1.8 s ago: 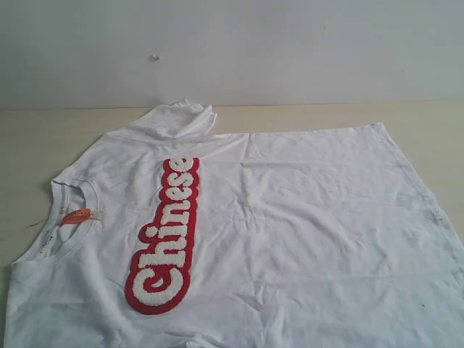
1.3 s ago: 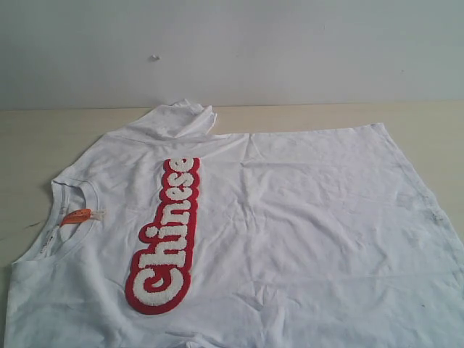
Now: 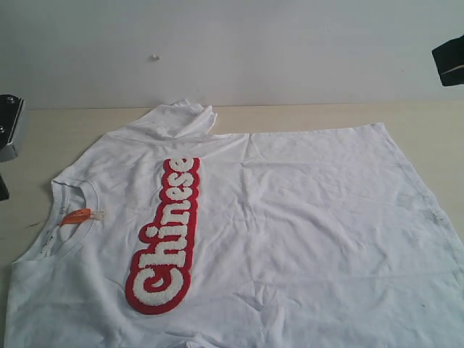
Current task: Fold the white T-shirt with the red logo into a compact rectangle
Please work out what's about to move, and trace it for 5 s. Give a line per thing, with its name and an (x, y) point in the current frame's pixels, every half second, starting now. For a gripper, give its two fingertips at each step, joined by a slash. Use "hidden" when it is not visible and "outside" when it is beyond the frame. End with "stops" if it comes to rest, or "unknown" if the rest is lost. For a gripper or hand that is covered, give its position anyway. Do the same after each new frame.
robot's left gripper: (4, 195)/outside (14, 162)/(3, 234) stops
robot's right gripper: (443, 78)/(443, 78) (442, 79)/(443, 79) (440, 76)/(440, 76) (443, 59)/(444, 59) (406, 115)/outside (430, 177)/(438, 107) outside/(462, 143) (448, 208)/(427, 158) (438, 223)/(416, 177) (445, 228)/(422, 182) (436, 221)/(415, 175)

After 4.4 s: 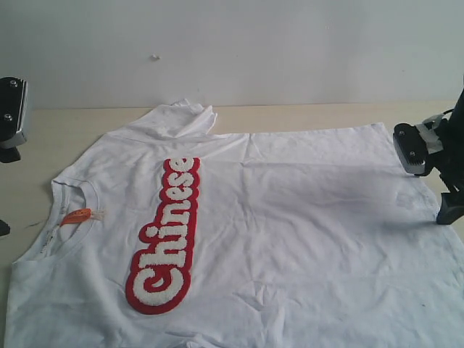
robot's left gripper: (15, 160)/(4, 231) (15, 160)/(4, 231) (15, 160)/(4, 231) (15, 160)/(4, 231) (15, 160)/(4, 231) (15, 160)/(4, 231) (15, 160)/(4, 231) (15, 160)/(4, 231) (15, 160)/(4, 231) (39, 164)/(30, 230) (70, 191)/(43, 245)

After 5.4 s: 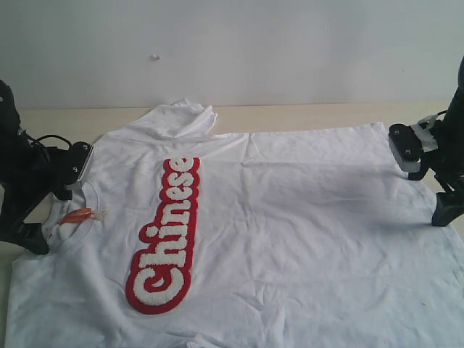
robot's left gripper: (69, 199)/(46, 251) (68, 210)/(39, 262) (67, 212)/(38, 263) (67, 212)/(38, 264) (67, 212)/(39, 263) (55, 233)/(52, 238) stops

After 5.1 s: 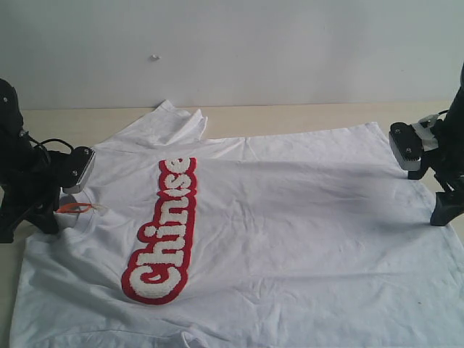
white T-shirt with red logo: (236, 236) (234, 236) (233, 235) (233, 235) (232, 233) (231, 233) (230, 231) (223, 209) (205, 140) (205, 93) (199, 132)
robot's left gripper: (55, 234)/(53, 237) (55, 234)/(53, 237) (55, 234)/(53, 237) (54, 234)/(52, 238) (55, 234)/(53, 238) (55, 234)/(53, 238) (57, 232)/(55, 235) (56, 165)/(56, 168) outside outside outside
robot's right gripper: (435, 226)/(414, 182) (422, 208)/(418, 197) (419, 204)/(419, 200) (420, 192)/(420, 189) (409, 185)/(410, 182) (409, 185)/(409, 182) (409, 185)/(410, 182) (420, 157)/(420, 153) (451, 84)/(452, 80) (462, 9)/outside (437, 51)/(441, 48)

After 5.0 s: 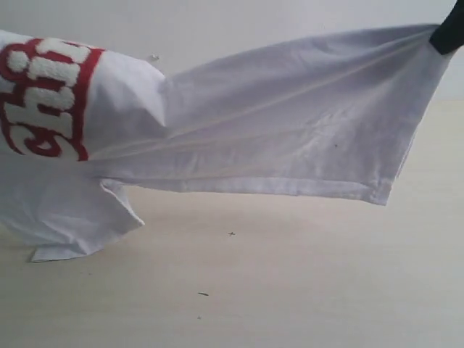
white T-shirt with red logo: (199, 132) (198, 144) (198, 156) (197, 161) (192, 167) (170, 196) (158, 212) (160, 214) (165, 219) stops
robot's left gripper: outside (23, 74)/(26, 77) (4, 58)/(26, 72) (80, 132)/(80, 132) (108, 204)/(108, 205) (72, 279)/(72, 279) (88, 212)/(89, 212) (87, 166)/(87, 166) (55, 183)/(56, 183) (92, 175)/(93, 175) (99, 178)/(99, 178)
robot's right gripper: (437, 51)/(441, 48) (396, 112)/(400, 109) (384, 72)/(401, 64) (372, 132)/(372, 132) (367, 138)/(367, 138) (364, 138)/(364, 138) (328, 171)/(328, 171) (327, 197)/(327, 197) (357, 224)/(358, 224) (288, 173)/(288, 173) (229, 172)/(229, 171)

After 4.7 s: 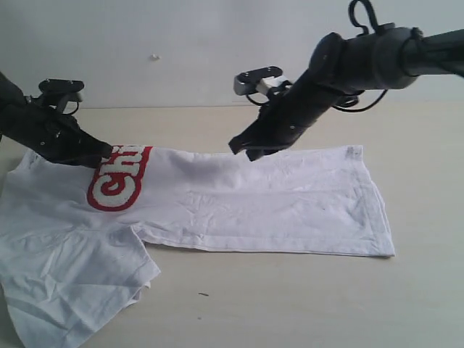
white T-shirt with red logo: (167, 220) (166, 219) (164, 218) (163, 217) (165, 215) (169, 212) (169, 213) (174, 230) (176, 243) (181, 249) (184, 252)
robot's left gripper: (100, 162)/(101, 162) (79, 175)/(79, 175) (55, 176)/(55, 176) (42, 166)/(42, 166) (30, 189)/(30, 189) (31, 173)/(32, 173) (91, 258)/(92, 258) (87, 301)/(87, 301) (79, 323)/(79, 324) (35, 232)/(36, 232) (52, 222)/(52, 222)
robot's right gripper: (247, 155)/(248, 155) (249, 170)/(250, 170) (288, 159)/(288, 159) (313, 157)/(314, 156) (346, 159)/(346, 159) (350, 141)/(351, 141) (352, 191)/(352, 191) (361, 202)/(361, 202) (373, 212)/(373, 212) (381, 238)/(381, 238) (396, 234)/(396, 234)

